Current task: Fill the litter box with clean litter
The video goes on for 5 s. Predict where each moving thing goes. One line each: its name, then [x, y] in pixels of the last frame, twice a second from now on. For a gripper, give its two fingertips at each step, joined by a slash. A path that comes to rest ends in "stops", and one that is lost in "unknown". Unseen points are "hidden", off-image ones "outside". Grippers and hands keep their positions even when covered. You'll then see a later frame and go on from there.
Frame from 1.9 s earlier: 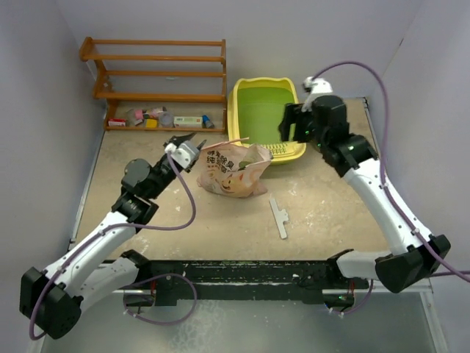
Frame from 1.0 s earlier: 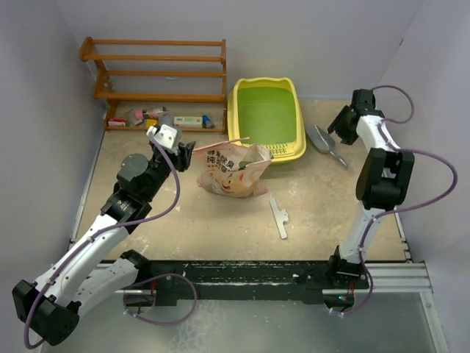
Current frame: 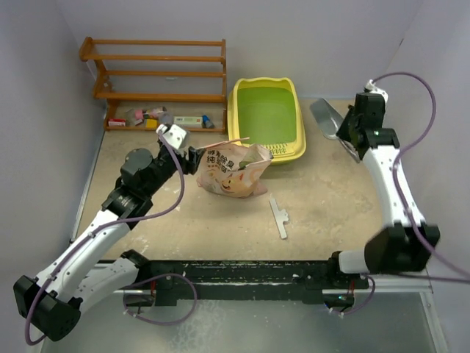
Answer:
metal scoop: [331, 125] [284, 150] [274, 160] [264, 168] [257, 177] [249, 191] [236, 184] [236, 182] [243, 177] [261, 165] [276, 148]
robot's left gripper: [189, 137]/[205, 148] [219, 124]/[231, 139] [230, 156]/[238, 164] [235, 161]/[241, 167] [243, 166]/[243, 166] [228, 191]/[228, 191] [215, 184]/[215, 184] [216, 181]/[216, 181] [218, 181]/[218, 181] [204, 144]/[216, 150] [203, 142]/[217, 156]
robot's right gripper: [343, 132]/[343, 132] [290, 157]/[291, 157] [283, 160]/[284, 160] [279, 162]/[280, 161] [274, 164]/[275, 164] [276, 167]/[296, 160] [257, 160]/[269, 157] [252, 169]/[257, 167] [255, 169]/[258, 167] [280, 156]/[285, 155] [282, 141]/[288, 140]

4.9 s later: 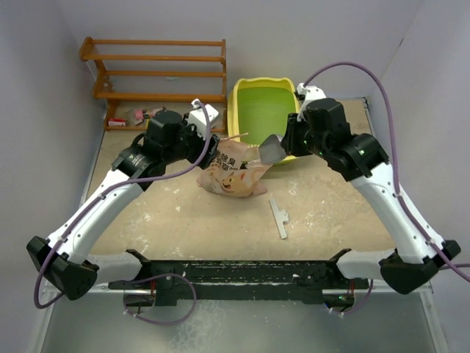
metal scoop: [276, 148] [274, 146] [269, 143] [266, 144] [264, 144] [262, 143] [261, 155] [257, 160] [251, 164] [247, 167] [244, 169]
robot's left gripper: [204, 139]/[218, 152] [198, 138]/[212, 154] [208, 147]/[213, 154] [207, 153]/[207, 153] [208, 159]/[208, 159] [207, 162]/[207, 162] [208, 163]/[208, 163] [211, 160]/[211, 160] stops
robot's right gripper: [284, 142]/[290, 141] [280, 139]/[286, 138] [277, 134]/[283, 133] [272, 137]/[278, 136] [270, 137]/[276, 135] [269, 133]/[275, 132] [268, 148]/[274, 147] [265, 148]/[270, 147] [256, 157]/[261, 156] [250, 160]/[255, 159] [245, 161]/[249, 160]

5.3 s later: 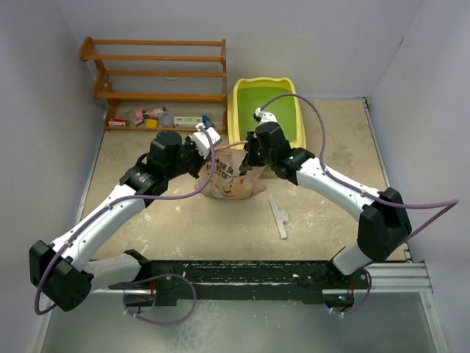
metal scoop: [244, 169] [242, 173] hidden hidden hidden [236, 184] [240, 184] [246, 184] [254, 184] [261, 184] [267, 183]
pink printed litter bag: [231, 174] [229, 174] [227, 176] [224, 181] [222, 185] [222, 186] stops
green litter pellets: hidden hidden hidden hidden hidden hidden hidden hidden [247, 188] [252, 186] [256, 184]
robot's left gripper: [212, 157]/[212, 157] [212, 155]/[212, 155] [213, 156]/[213, 156] [212, 160]/[212, 160] [210, 163]/[210, 163] [205, 164]/[205, 164] [201, 159]/[207, 166] [196, 156]/[204, 166] stops
robot's right gripper: [240, 160]/[244, 159] [236, 164]/[241, 164] [233, 168]/[237, 168] [229, 177]/[232, 177] [228, 181]/[231, 182] [235, 176]/[238, 177] [245, 174]/[248, 176] [255, 172]/[257, 174] [268, 175]/[270, 176] [278, 175]/[280, 177] [287, 176]/[289, 179]

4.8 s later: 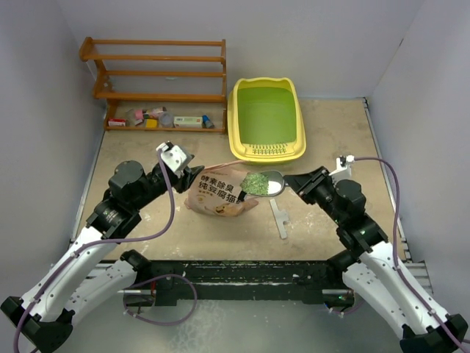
metal scoop: [265, 183] [268, 183] [270, 182] [271, 179] [271, 174] [272, 167] [273, 155] [284, 127] [283, 93] [281, 81] [294, 77]
green litter pellets: [255, 184] [258, 183] [260, 182] [260, 177] [259, 172] [260, 166] [262, 153] [271, 125] [272, 93] [270, 85] [276, 92]
robot's left gripper: [195, 156]/[203, 165] [195, 156]/[204, 165] [195, 157]/[204, 166] [196, 158]/[204, 167] [195, 158]/[203, 167] [194, 161]/[203, 169] [193, 161]/[202, 170] [193, 163]/[201, 172] stops
robot's right gripper: [285, 176]/[287, 178] [291, 176]/[293, 179] [292, 179]/[294, 181] [293, 176]/[294, 179] [292, 171]/[293, 173] [291, 166]/[293, 169] [292, 153]/[294, 156] [305, 126]/[306, 130] [301, 78]/[304, 81] [296, 74]/[299, 77] [308, 60]/[312, 62]

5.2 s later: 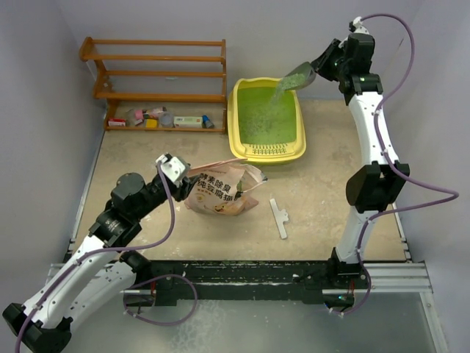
metal scoop: [301, 76] [313, 79] [297, 92] [289, 122] [276, 141] [263, 156] [252, 168] [244, 175] [238, 179] hidden hidden
green litter pellets: [279, 99] [266, 125] stops
robot's left gripper: [191, 164]/[200, 174] [192, 165]/[201, 174] [186, 161]/[202, 177] [199, 156]/[208, 171] [204, 166]/[210, 182] [205, 171]/[205, 171] [200, 170]/[200, 170] stops
robot's right gripper: [313, 63]/[317, 65] [319, 65]/[324, 66] [300, 79]/[305, 78] [301, 107]/[306, 107] [289, 130]/[293, 130] [270, 147]/[274, 147] [254, 153]/[258, 152] [244, 167]/[249, 165] [236, 170]/[240, 169] [231, 174]/[235, 172] [226, 177]/[231, 177]

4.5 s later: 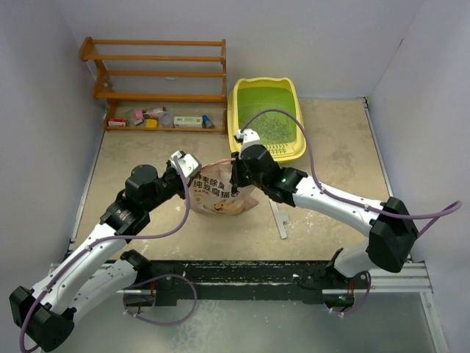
metal scoop: hidden hidden hidden hidden hidden hidden [238, 182] [244, 181] [248, 178] [252, 175] [257, 171]
pink printed litter bag: [222, 188] [222, 188] [219, 189] [216, 192] [215, 195] [215, 196] [217, 193] [219, 192] stops
robot's left gripper: [200, 170]/[200, 170] [201, 171]/[201, 171] [201, 171]/[201, 171] [202, 171]/[202, 171] [203, 173]/[203, 173] [201, 174]/[201, 174] [197, 173]/[197, 173] [199, 173]/[199, 173] [201, 171]/[202, 172] [199, 169]/[202, 172] [195, 162]/[203, 170]
robot's right gripper: [231, 174]/[235, 172] [226, 177]/[231, 177] [221, 178]/[225, 177] [220, 183]/[224, 183] [222, 186]/[224, 186] [227, 182]/[229, 183] [244, 175]/[246, 176] [254, 173]/[255, 174] [258, 169]/[260, 171] [261, 161]/[263, 163] [270, 159]/[272, 161]

